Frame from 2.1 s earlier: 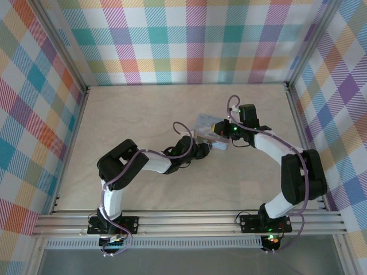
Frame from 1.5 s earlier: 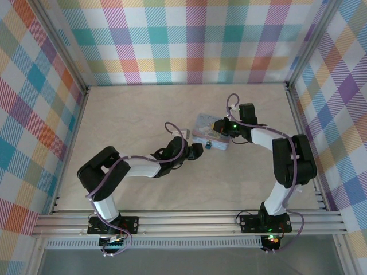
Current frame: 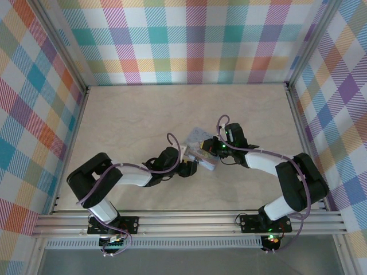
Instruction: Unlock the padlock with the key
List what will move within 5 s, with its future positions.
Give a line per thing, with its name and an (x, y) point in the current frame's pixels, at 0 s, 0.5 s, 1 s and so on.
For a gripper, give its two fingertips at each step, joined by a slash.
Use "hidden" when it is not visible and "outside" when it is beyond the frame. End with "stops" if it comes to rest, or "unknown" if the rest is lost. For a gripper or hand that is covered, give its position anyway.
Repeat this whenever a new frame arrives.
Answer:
robot's left gripper: (186, 162)/(196, 165) (194, 162)/(202, 165) (197, 163)/(203, 164) (198, 163)/(203, 164) (198, 163)/(202, 163) (200, 162)/(204, 161) (199, 162)/(203, 160) (199, 161)/(203, 159) (192, 158)/(201, 156) (188, 158)/(199, 158) (189, 156)/(200, 157)
robot's right gripper: (201, 147)/(202, 147) (201, 147)/(201, 147) (201, 148)/(201, 148) (201, 148)/(201, 148) (204, 151)/(204, 151) (216, 163)/(217, 163) (217, 173)/(217, 173) (214, 172)/(214, 172) (214, 161)/(214, 161) (209, 142)/(209, 142) (206, 145)/(206, 145)

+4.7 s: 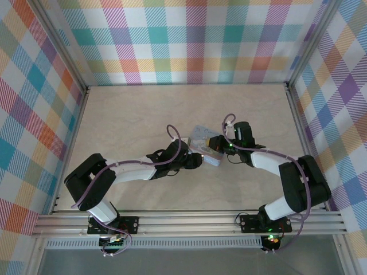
robot's left gripper: (188, 158)/(199, 158) (188, 158)/(199, 159) (187, 159)/(197, 163) (191, 158)/(199, 161) (196, 161)/(202, 162) stops

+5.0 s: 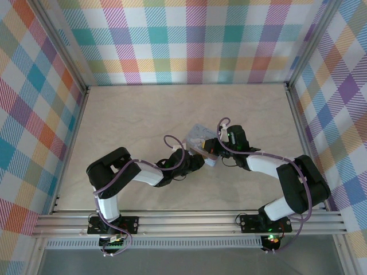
light blue cartoon tin box: (204, 144) (206, 143) (209, 142) (210, 142) (211, 143) stops
robot's right gripper: (203, 146)/(203, 146) (202, 146)/(202, 146) (202, 147)/(202, 147) (207, 153)/(207, 153) (214, 165)/(214, 165) (215, 172)/(215, 172) (212, 169)/(212, 169) (211, 169)/(211, 169) (209, 167)/(209, 167) stops

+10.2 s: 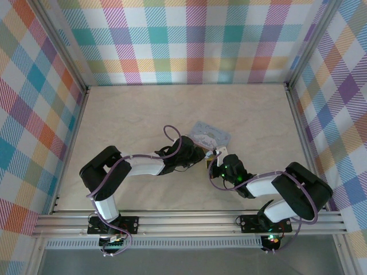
robot's left gripper: (201, 157)/(204, 155) (200, 156)/(204, 154) (200, 156)/(204, 154) (201, 154)/(204, 152) (197, 157)/(204, 152) (189, 158)/(195, 151) (194, 159)/(198, 153) (199, 159)/(201, 153) (203, 156)/(205, 153) stops
robot's right gripper: (208, 160)/(208, 160) (208, 158)/(208, 158) (207, 158)/(207, 158) (206, 154)/(206, 154) (208, 156)/(208, 156) (205, 159)/(206, 159) (205, 160)/(205, 160) (205, 160)/(205, 160) (205, 159)/(205, 159) (206, 155)/(211, 159) (208, 147)/(222, 141)

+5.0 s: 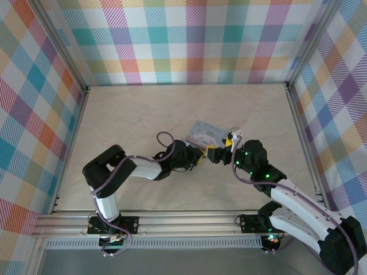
robot's left gripper: (203, 155)/(204, 154) (204, 153)/(204, 152) (204, 153)/(205, 152) (204, 153)/(205, 152) (204, 153)/(205, 152) (205, 152)/(205, 151) (204, 153)/(205, 152) (199, 158)/(204, 151) (180, 141)/(188, 132) (184, 134)/(195, 128) (191, 135)/(203, 130)
robot's right gripper: (208, 147)/(222, 141) (205, 161)/(214, 147) (205, 164)/(208, 155) (205, 160)/(207, 155) (206, 157)/(206, 156) (206, 155)/(206, 155) (206, 158)/(206, 158) (208, 164)/(208, 164) (212, 163)/(212, 163) stops

